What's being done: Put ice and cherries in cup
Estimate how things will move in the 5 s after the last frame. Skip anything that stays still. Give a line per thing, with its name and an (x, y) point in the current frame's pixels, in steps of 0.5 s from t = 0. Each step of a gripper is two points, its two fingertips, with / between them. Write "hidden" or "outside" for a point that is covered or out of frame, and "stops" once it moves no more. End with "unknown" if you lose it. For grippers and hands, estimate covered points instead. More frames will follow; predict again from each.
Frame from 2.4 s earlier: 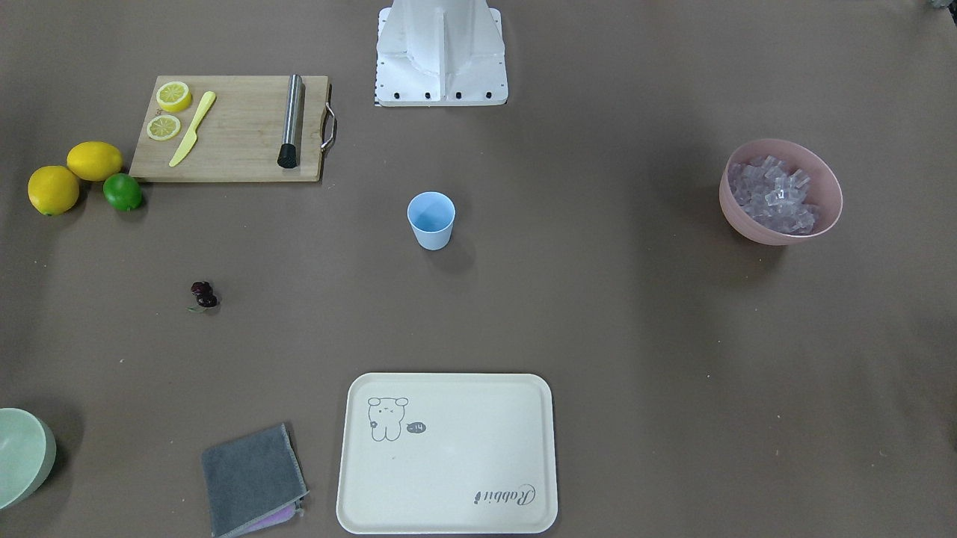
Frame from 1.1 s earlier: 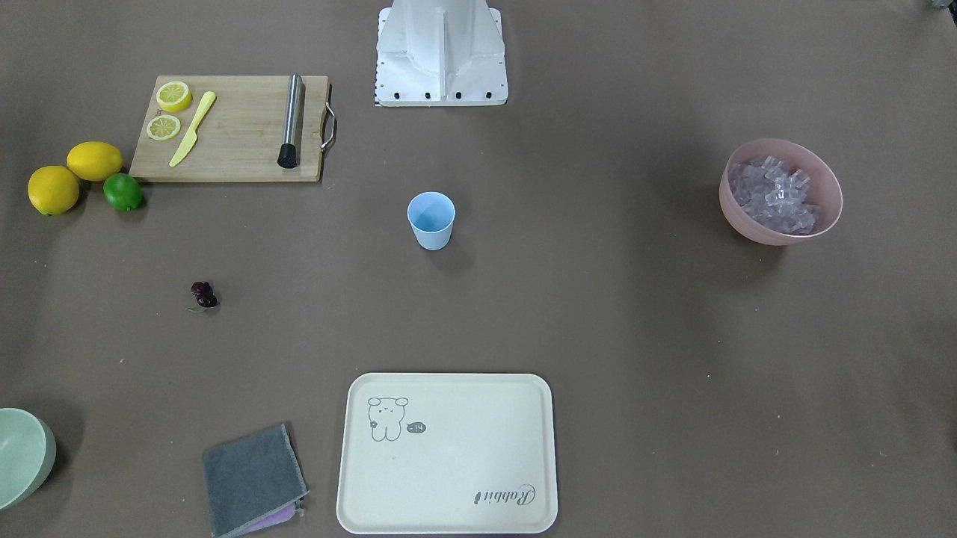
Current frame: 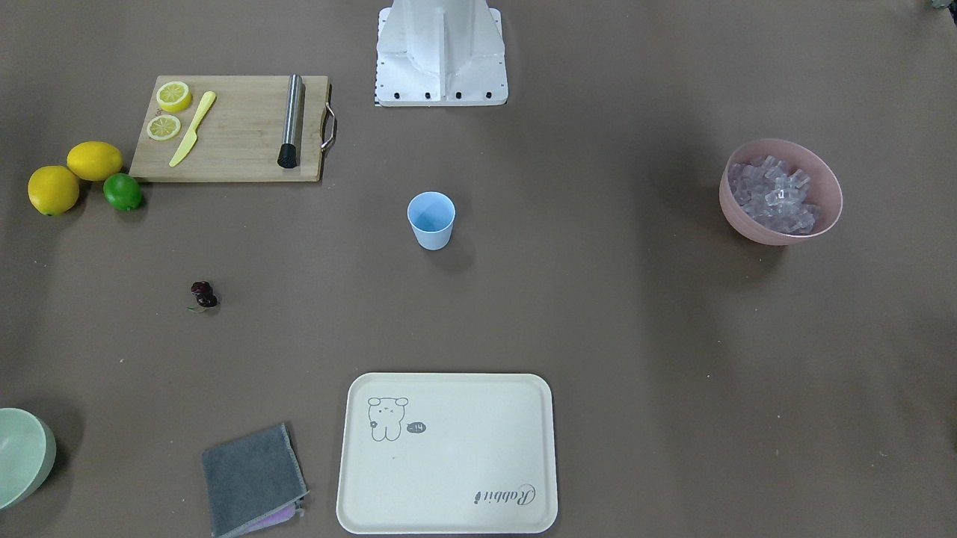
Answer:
robot's left gripper: outside outside outside outside outside (947, 218)/(889, 208) (872, 208)/(820, 199) (818, 209)/(768, 199) (816, 200)/(767, 189) stops

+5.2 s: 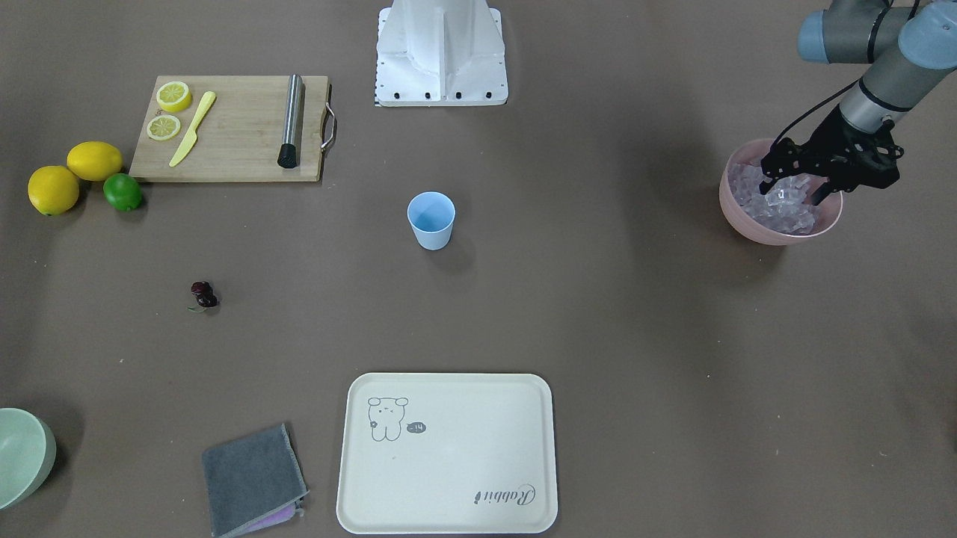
clear ice cube: (787, 194) (787, 194) (787, 194) (787, 194) (787, 194) (787, 194) (787, 194) (771, 198) (752, 203) (696, 205) (564, 203)
robot's left gripper: (811, 203)/(763, 192) (808, 204)/(764, 194) (809, 204)/(764, 194) (810, 204)/(765, 195) (800, 205)/(770, 199) (797, 205)/(771, 200) (796, 204)/(771, 198) (802, 196)/(777, 190) (804, 205)/(778, 198) (696, 221)/(671, 211) (537, 212)/(509, 203)

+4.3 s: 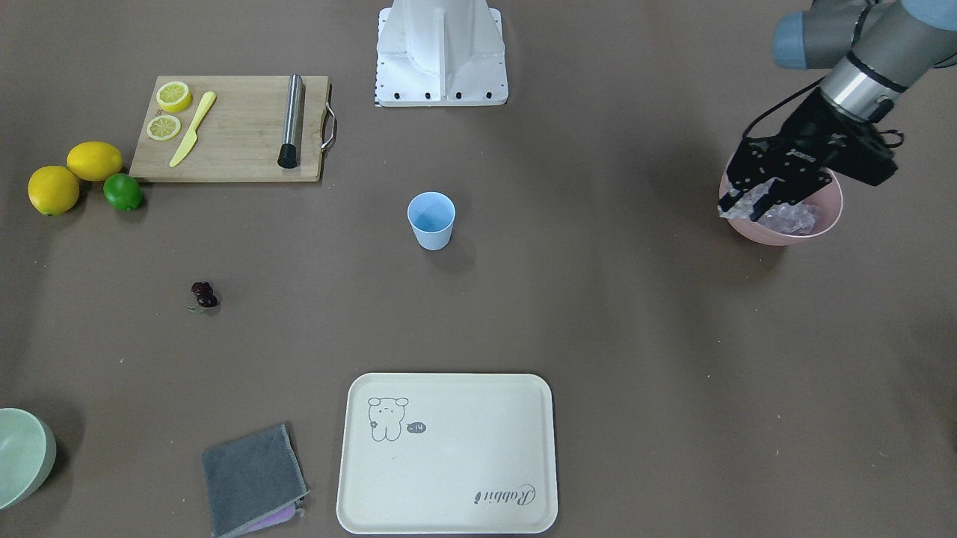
clear ice cube: (740, 206) (609, 204) (482, 202) (461, 212) (443, 216) (431, 218) (431, 223) (431, 229) stops
robot's left gripper: (747, 218)/(722, 209) (581, 218)/(554, 209) (497, 211)/(468, 202) (470, 224)/(443, 215) (450, 222)/(422, 213) (441, 226)/(413, 217) (442, 219)/(408, 208) (456, 203)/(404, 186) (545, 199)/(490, 185) (723, 216)/(662, 204) (835, 199)/(777, 188)

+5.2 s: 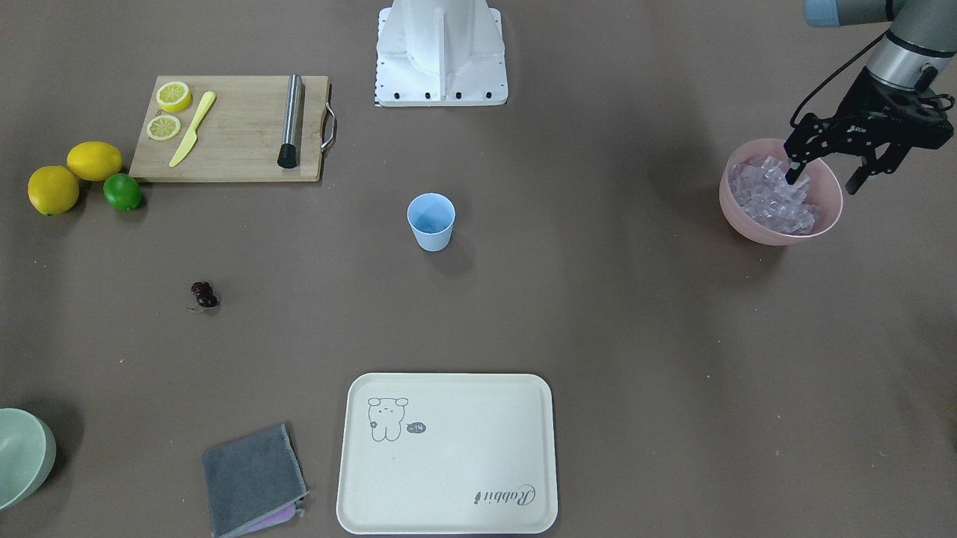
robot's left gripper: (847, 192)/(790, 183) (846, 190)/(789, 171) (836, 190)/(785, 164) (843, 184)/(798, 156) (836, 183)/(800, 160) (830, 184)/(795, 161) (819, 185)/(785, 161) (815, 185)/(785, 163) (810, 184)/(789, 169) stops

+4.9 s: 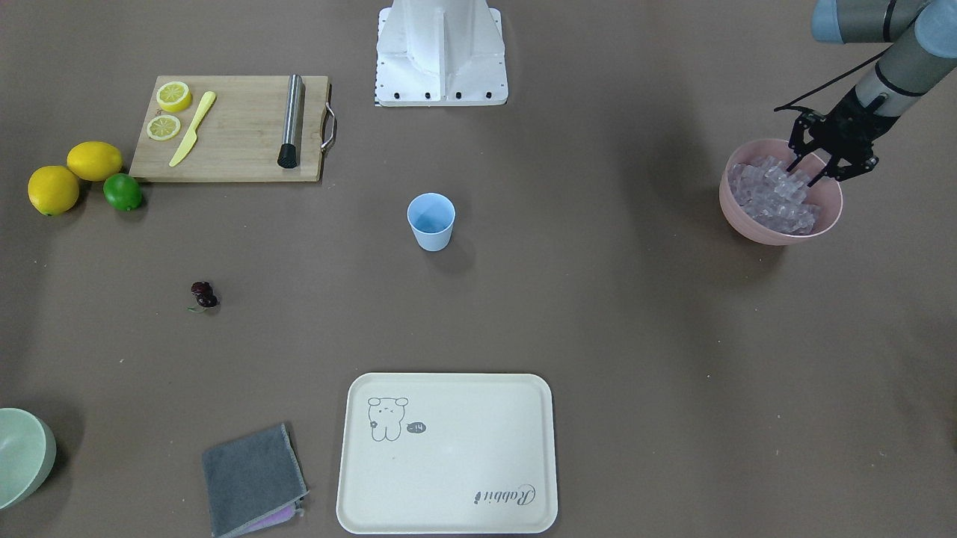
clear ice cube: (800, 178) (812, 177) (824, 176) (836, 175) (794, 210) (748, 247) (598, 242) (531, 230) (479, 218) (431, 207) (429, 223)
robot's left gripper: (811, 184)/(790, 170) (806, 182)/(793, 173) (810, 178)/(798, 168) (843, 179)/(830, 169) (847, 218)/(830, 208) (764, 251)/(747, 241) (604, 248)/(587, 240) (490, 212)/(474, 204) (445, 204)/(429, 198) (438, 213)/(422, 208) (446, 210)/(416, 200)

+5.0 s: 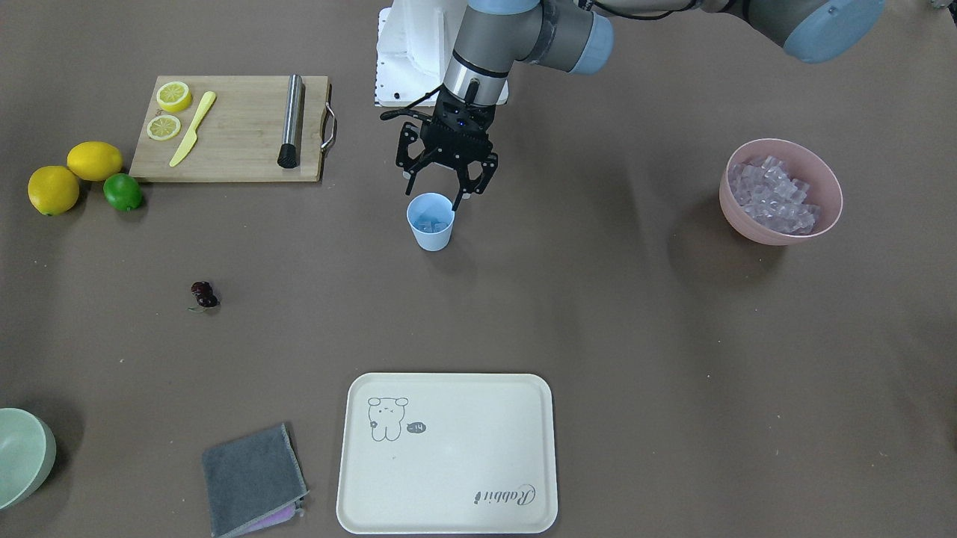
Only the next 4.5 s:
robot's left gripper: (448, 209)/(415, 197) (519, 223)/(459, 205) (687, 276)/(616, 260) (848, 276)/(763, 266) (886, 273)/(798, 264) (885, 273)/(796, 264) (883, 273)/(794, 263) (884, 273)/(794, 263) (891, 272)/(800, 262) (892, 269)/(801, 261)
robot's right gripper: outside outside (8, 264)/outside (156, 265)/(91, 283) (203, 270)/(145, 289) (206, 282)/(151, 301) (220, 280)/(172, 296) (221, 280)/(178, 294) (209, 286)/(193, 291) (207, 289)/(199, 292)

